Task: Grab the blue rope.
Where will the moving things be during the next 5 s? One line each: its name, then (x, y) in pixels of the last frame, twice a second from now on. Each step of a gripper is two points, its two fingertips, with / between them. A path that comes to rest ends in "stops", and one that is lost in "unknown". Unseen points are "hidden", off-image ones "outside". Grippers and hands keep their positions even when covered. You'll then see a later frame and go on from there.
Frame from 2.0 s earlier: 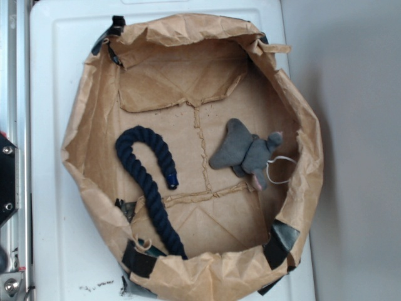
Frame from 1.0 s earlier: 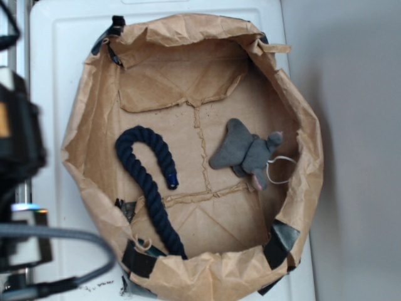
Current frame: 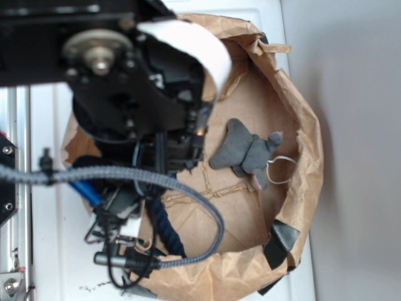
dark blue rope: (152, 182) (152, 182) (152, 182) (152, 182) (152, 182) (153, 182) (165, 187) stops
black robot gripper: (161, 119)/(142, 182) (199, 114)/(184, 174) (203, 112)/(190, 169) (171, 118)/(153, 174) (154, 129)/(133, 179) (147, 131)/(133, 176) (162, 144)/(150, 176) (180, 122)/(167, 163) (198, 100)/(183, 150) (175, 119)/(156, 170) (170, 133)/(150, 183)

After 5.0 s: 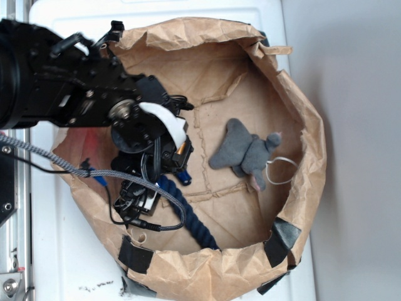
dark blue rope: (166, 186) (166, 184) (166, 182) (166, 171) (169, 156) (170, 151) (170, 151) (170, 151) (170, 151) (171, 153) (177, 155)
black robot gripper: (170, 133)/(150, 183) (171, 143)/(158, 182) (167, 147)/(157, 176) (173, 137)/(164, 161) (183, 113)/(171, 148) (174, 105)/(159, 155) (176, 126)/(159, 179) (188, 137)/(171, 190) (203, 135)/(185, 183) (213, 146)/(195, 190) (212, 157)/(199, 187)

